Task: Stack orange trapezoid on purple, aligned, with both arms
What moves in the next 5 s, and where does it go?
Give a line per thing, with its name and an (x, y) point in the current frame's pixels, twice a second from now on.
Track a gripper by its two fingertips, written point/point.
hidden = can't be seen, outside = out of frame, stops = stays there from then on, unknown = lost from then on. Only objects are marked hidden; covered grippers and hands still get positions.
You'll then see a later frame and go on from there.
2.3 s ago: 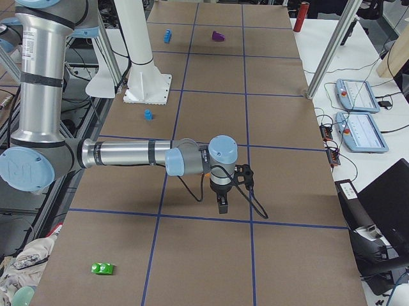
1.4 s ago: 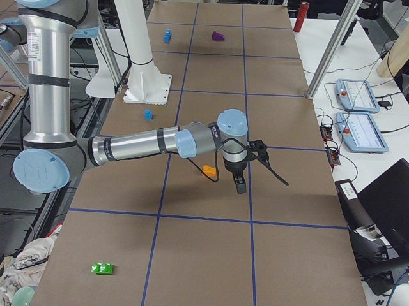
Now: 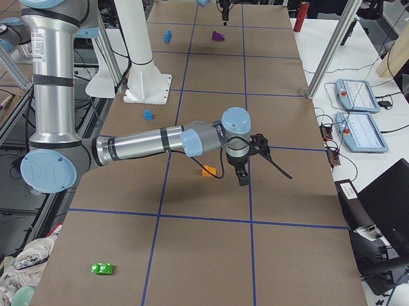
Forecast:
purple trapezoid block: (218, 36) (218, 36) (218, 36) (218, 34) (219, 32) (219, 51) (219, 70) (220, 80) (222, 86) (223, 90) (223, 90)
robot's left gripper: (228, 22)/(225, 27) (223, 30)/(221, 35) (220, 35)/(219, 39) (219, 37)/(218, 39) (219, 33)/(218, 36) (222, 43)/(222, 46) (220, 70)/(219, 73) (220, 85)/(220, 89) (223, 90)/(223, 93) stops

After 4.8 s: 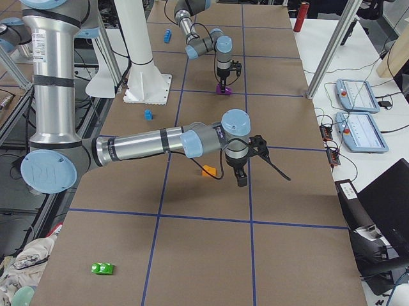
orange trapezoid block: (209, 171) (209, 171) (209, 171) (209, 171) (209, 171) (209, 171) (209, 171) (211, 167) (213, 162) (216, 157) (218, 136)
robot's left gripper: (224, 90)/(224, 93) (224, 90)/(224, 94) (224, 90)/(223, 94) (224, 86)/(223, 95) (227, 68)/(225, 77) (230, 43)/(225, 49) (230, 39)/(225, 46) stops
robot's right gripper: (233, 165)/(241, 184) (233, 165)/(241, 184) (233, 165)/(240, 184) (233, 165)/(240, 184) (232, 156)/(236, 174) (223, 150)/(225, 167) (213, 155)/(214, 171) (207, 161)/(208, 175) (206, 167)/(206, 174) (208, 161)/(209, 167) (223, 133)/(224, 139)

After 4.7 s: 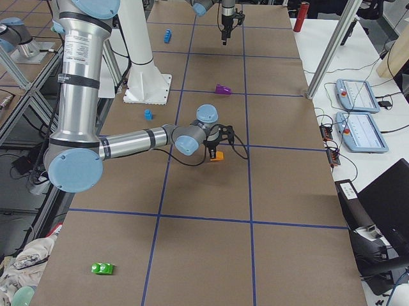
orange trapezoid block: (217, 156) (219, 125) (221, 94) (222, 85) stops
robot's right gripper: (213, 153)/(214, 158) (226, 120)/(226, 125) (220, 89)/(219, 93) (219, 79)/(218, 83) (220, 80)/(219, 83) (220, 81)/(220, 84) (219, 83)/(219, 86) (218, 85)/(218, 88) (218, 87)/(218, 91) (221, 81)/(221, 90) (234, 76)/(233, 86)

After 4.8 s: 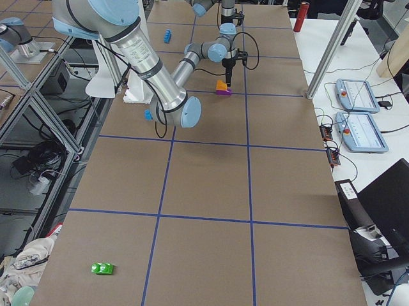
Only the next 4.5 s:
robot's left gripper: (228, 40)/(225, 46) (230, 36)/(226, 42) (235, 21)/(230, 27) (235, 5)/(230, 11) outside/(228, 0) outside stops
robot's right gripper: (229, 77)/(229, 87) (241, 87)/(242, 98) (246, 130)/(253, 145) (237, 165)/(246, 183) (221, 187)/(225, 209) (220, 191)/(222, 213) (222, 190)/(225, 212) (222, 189)/(226, 211) (223, 187)/(227, 209) (226, 186)/(229, 207)

